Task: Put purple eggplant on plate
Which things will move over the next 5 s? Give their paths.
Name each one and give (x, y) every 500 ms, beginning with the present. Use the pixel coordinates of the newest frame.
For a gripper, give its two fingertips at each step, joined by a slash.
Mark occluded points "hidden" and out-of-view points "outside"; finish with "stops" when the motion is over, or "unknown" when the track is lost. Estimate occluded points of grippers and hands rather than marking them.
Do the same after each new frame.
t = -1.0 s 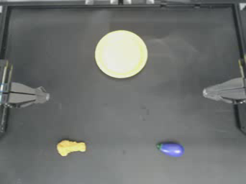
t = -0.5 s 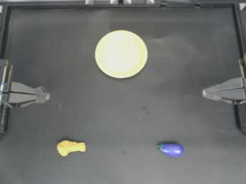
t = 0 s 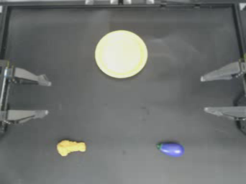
purple eggplant: (171, 149) (171, 149) (171, 149) (171, 149) (170, 150) (167, 150) (165, 150) (165, 150) (160, 137) (148, 107) (136, 76)
left gripper: (51, 84)/(48, 112) (52, 84)/(48, 114) (52, 86)/(49, 115) (53, 86)/(49, 116) (53, 86)/(50, 116) (53, 86)/(50, 116) (53, 86)/(50, 116) (54, 86)/(51, 116) (55, 87)/(53, 116) (56, 88)/(53, 116) (59, 89)/(57, 117)
right gripper: (201, 80)/(204, 109) (201, 85)/(206, 113) (189, 101)/(191, 127) (177, 122)/(177, 146) (168, 135)/(168, 158) (165, 139)/(165, 160) (163, 142)/(162, 159) (164, 144)/(162, 156) (160, 132)/(159, 143) (150, 101)/(149, 113) (139, 70)/(138, 82)

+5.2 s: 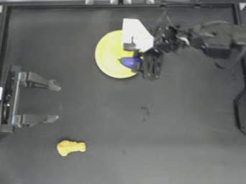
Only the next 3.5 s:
purple eggplant: (132, 63) (127, 58) (123, 54) (122, 52) stops
left gripper: (60, 89)/(58, 117) (60, 89)/(58, 117) (60, 89)/(58, 116) (60, 88)/(58, 116) (60, 87)/(59, 115) (60, 86)/(59, 114) (59, 85)/(57, 113) (57, 84)/(56, 112)
right gripper: (135, 57)/(133, 70) (130, 53)/(128, 65) (125, 48)/(123, 60) (122, 43)/(120, 60) (120, 37)/(118, 57) (119, 36)/(119, 58) (136, 49)/(137, 73) (158, 65)/(159, 91)

